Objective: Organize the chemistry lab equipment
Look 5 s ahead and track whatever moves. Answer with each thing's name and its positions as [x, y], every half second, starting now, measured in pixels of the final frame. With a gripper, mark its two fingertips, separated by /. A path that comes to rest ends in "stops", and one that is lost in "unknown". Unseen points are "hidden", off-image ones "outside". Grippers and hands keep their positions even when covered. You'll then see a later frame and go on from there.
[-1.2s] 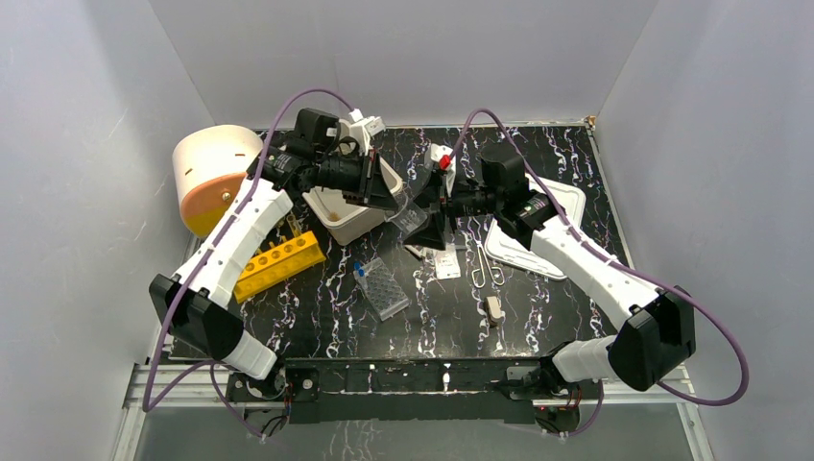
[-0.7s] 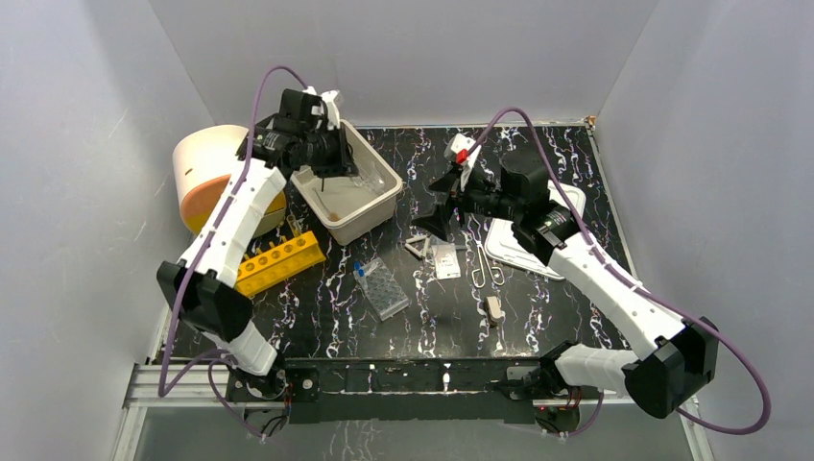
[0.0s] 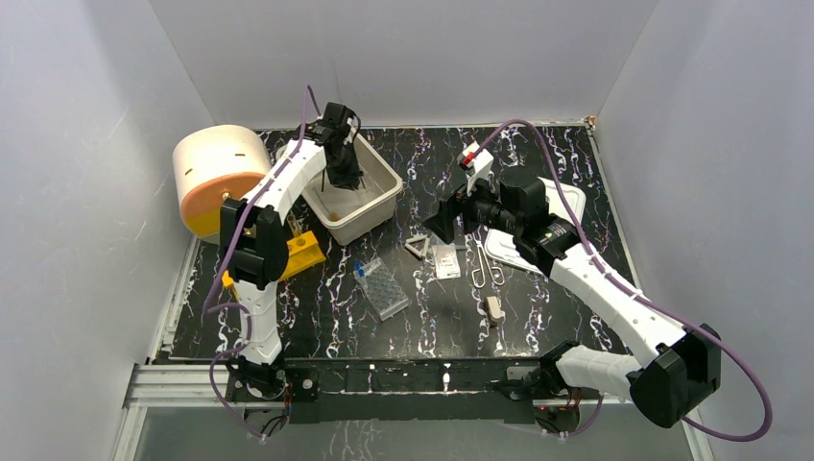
clear plastic funnel: [440, 246] [440, 246] [440, 246] [440, 246] [440, 246] [439, 245] [438, 243] [436, 239] [431, 218] [415, 183] [396, 160]
robot's left gripper: [355, 189]/[357, 188] [362, 200]/[364, 200] [357, 196]/[368, 193] [352, 179]/[376, 172] [340, 172]/[377, 160] [344, 177]/[379, 167] [347, 173]/[381, 163] [349, 176]/[383, 166] [349, 176]/[382, 165] [372, 197]/[399, 181] [378, 180]/[397, 166]
robot's right gripper: [424, 220]/[448, 200] [425, 226]/[450, 208] [430, 225]/[458, 212] [442, 226]/[473, 222] [453, 260]/[478, 253] [453, 252]/[463, 242] [453, 246]/[460, 236] [449, 246]/[450, 244] [444, 231]/[445, 229] [414, 192]/[415, 191] [390, 190]/[391, 190]

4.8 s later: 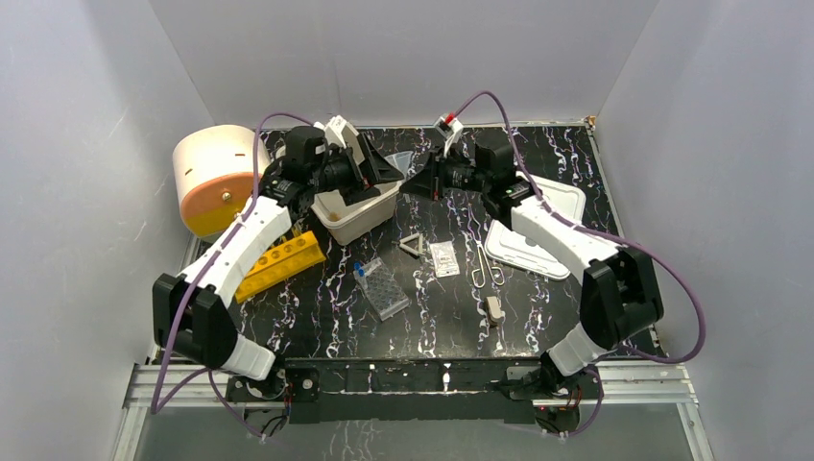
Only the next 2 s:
clear plastic funnel: [401, 162] [386, 157] [370, 158] [355, 160] [346, 160]
robot's left gripper: [379, 191]/[402, 175] [375, 175]/[391, 163] [369, 173]/[378, 167] [353, 173]/[363, 168] [335, 179]/[345, 173]
robot's right gripper: [400, 187]/[401, 186] [380, 185]/[380, 184] [362, 188]/[362, 187] [351, 187]/[357, 187] [368, 194]/[383, 188]

